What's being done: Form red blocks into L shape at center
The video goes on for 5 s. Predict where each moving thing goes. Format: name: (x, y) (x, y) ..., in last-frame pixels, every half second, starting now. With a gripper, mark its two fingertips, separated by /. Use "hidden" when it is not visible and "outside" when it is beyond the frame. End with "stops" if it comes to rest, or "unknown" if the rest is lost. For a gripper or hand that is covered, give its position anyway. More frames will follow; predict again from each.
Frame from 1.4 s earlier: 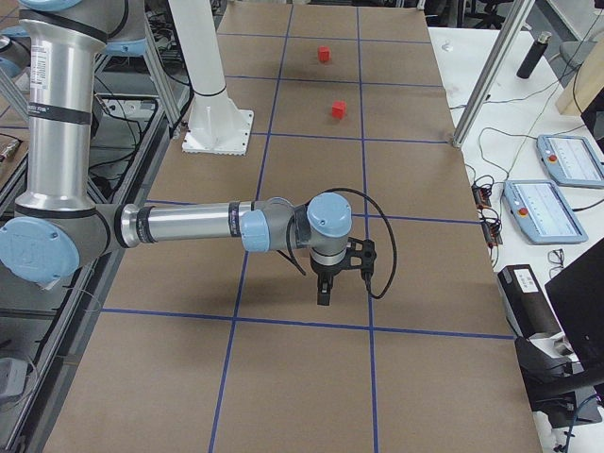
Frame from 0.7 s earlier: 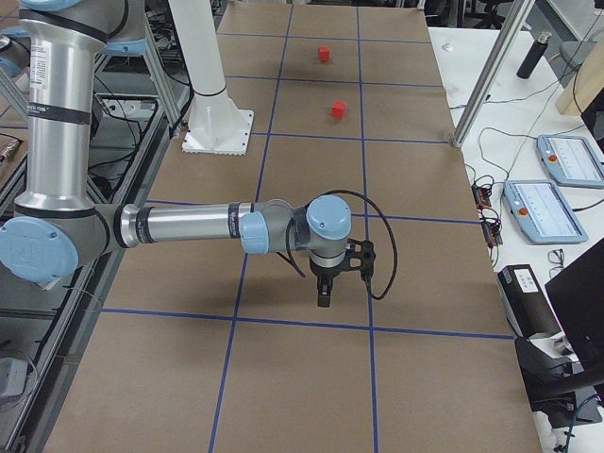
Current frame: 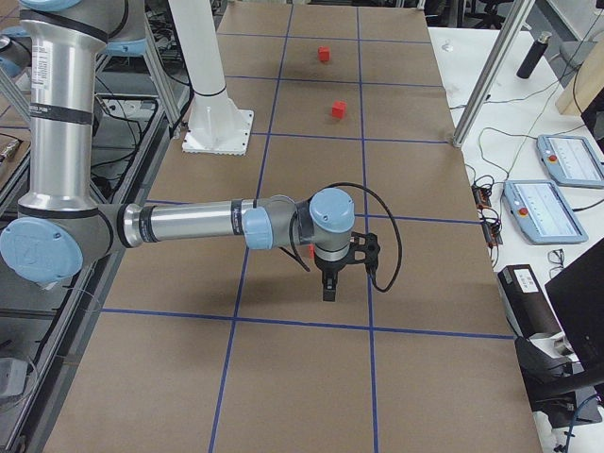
robot's left gripper: outside outside/(353, 5) (359, 30)/(358, 39) (349, 62)/(350, 73) (345, 85)/(345, 97) (346, 95)/(345, 106) (343, 98)/(342, 110) (340, 102)/(339, 113) (337, 103)/(336, 114) stops
robot's right gripper: (330, 263)/(329, 295) (338, 258)/(338, 290) (337, 260)/(337, 291) (338, 257)/(339, 288) (339, 256)/(340, 287) (339, 258)/(339, 289) (338, 259)/(339, 290) (338, 259)/(338, 291) (339, 259)/(339, 290) (340, 256)/(340, 288) (340, 253)/(340, 284)

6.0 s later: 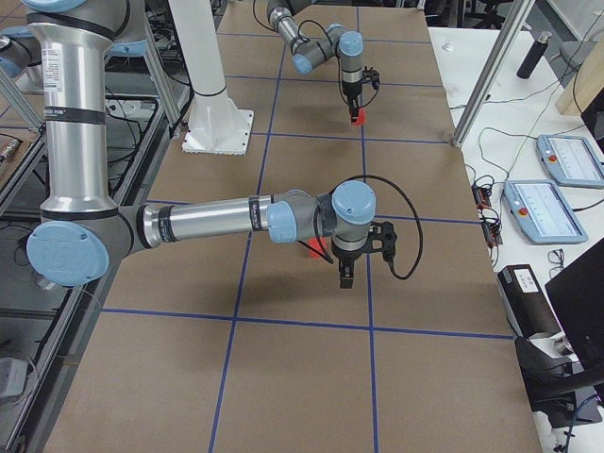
red block: (358, 116) (356, 126) (353, 132) stops
robot's left gripper: (351, 114)/(352, 121) (349, 124)/(351, 132) (347, 128)/(348, 136) (345, 130)/(347, 137) (345, 130)/(346, 138) (345, 130)/(346, 138) (346, 129)/(346, 138) (348, 123)/(349, 136) (360, 104)/(362, 117) (364, 95)/(367, 108) (360, 92)/(363, 104)
robot's right gripper: (344, 250)/(345, 281) (344, 250)/(345, 281) (344, 250)/(345, 281) (344, 250)/(345, 281) (344, 250)/(345, 281) (344, 250)/(344, 281) (344, 251)/(344, 282) (345, 251)/(345, 283) (346, 248)/(347, 279) (345, 230)/(349, 257) (336, 220)/(338, 245)

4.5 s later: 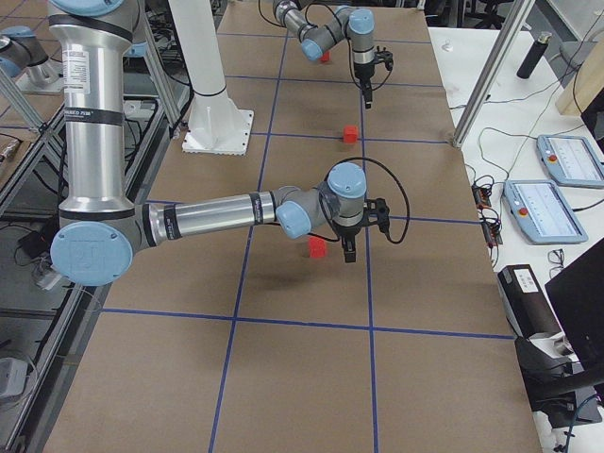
red block: (317, 246) (317, 246) (317, 246) (317, 246) (317, 246) (317, 246) (317, 246) (329, 217) (341, 187) (346, 159) (333, 134)
robot's left gripper: (364, 95)/(367, 108) (360, 92)/(363, 104) (359, 92)/(362, 104) (359, 92)/(362, 104) (358, 92)/(361, 104) (358, 92)/(361, 104) (358, 92)/(362, 103) (359, 88)/(362, 100) (359, 76)/(361, 87) (369, 50)/(369, 61) (376, 34)/(376, 45)
robot's right gripper: (345, 230)/(349, 257) (336, 220)/(338, 245) (323, 222)/(326, 246) (314, 230)/(317, 252) (312, 236)/(316, 258) (312, 235)/(317, 257) (313, 236)/(317, 253) (318, 229)/(321, 242) (342, 194)/(345, 207) (344, 151)/(347, 162) (327, 126)/(329, 135)

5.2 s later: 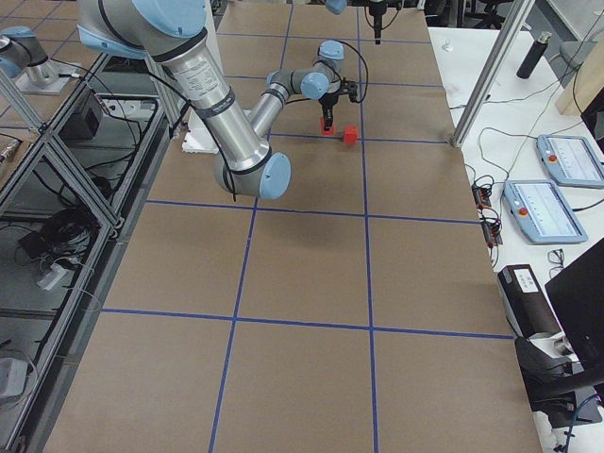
red block: (327, 126) (329, 126) (330, 128) (332, 130) (333, 131) (334, 132) stops
robot's right gripper: (325, 121)/(327, 130) (327, 119)/(328, 127) (329, 123)/(329, 131) (330, 124)/(331, 132) (332, 127)/(332, 135) (333, 128)/(333, 136) stops

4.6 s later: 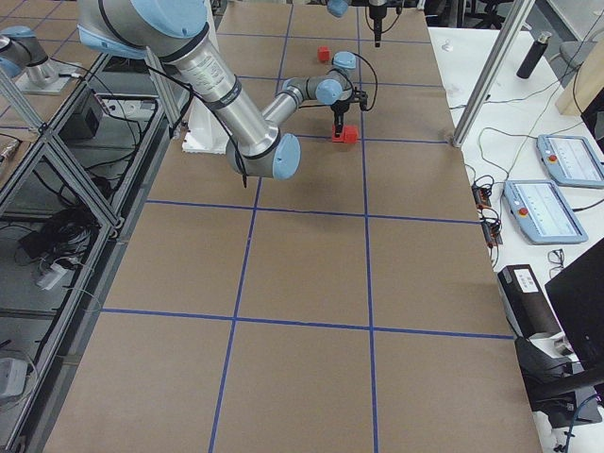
robot's left gripper: (376, 35)/(375, 47) (376, 35)/(375, 47) (376, 35)/(375, 47) (375, 35)/(375, 47) (376, 35)/(375, 46) (371, 33)/(370, 45) (355, 30)/(356, 40) (343, 30)/(348, 40) (332, 41)/(337, 50) (325, 39)/(330, 48) (323, 41)/(328, 51)
robot's right gripper: (336, 128)/(337, 136) (336, 128)/(337, 137) (337, 128)/(337, 136) (337, 126)/(338, 136) (345, 116)/(345, 130) (355, 98)/(354, 114) (372, 114)/(372, 131) (385, 142)/(390, 160) (385, 147)/(390, 165) stops

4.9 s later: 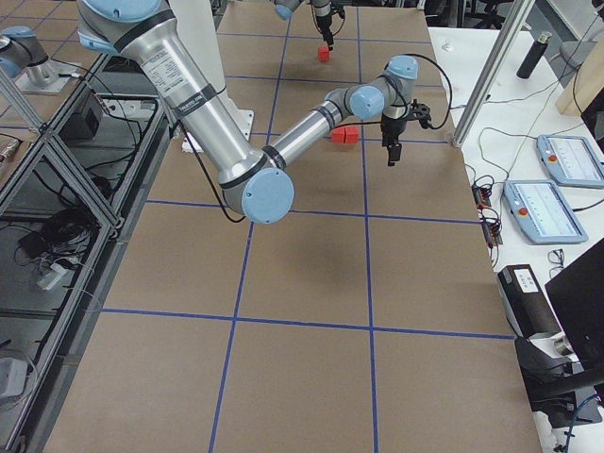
red block: (324, 54) (324, 54) (324, 54) (324, 54) (325, 53) (330, 56) (344, 64) (351, 69) hidden hidden hidden
robot's left gripper: (324, 41)/(328, 50) (321, 44)/(325, 53) (319, 46)/(323, 56) (319, 48)/(322, 57) (320, 50)/(322, 56) (326, 49)/(327, 55) (342, 56)/(344, 63) (350, 78)/(357, 84) (356, 99)/(367, 102) (353, 109)/(364, 111) (346, 113)/(358, 115)

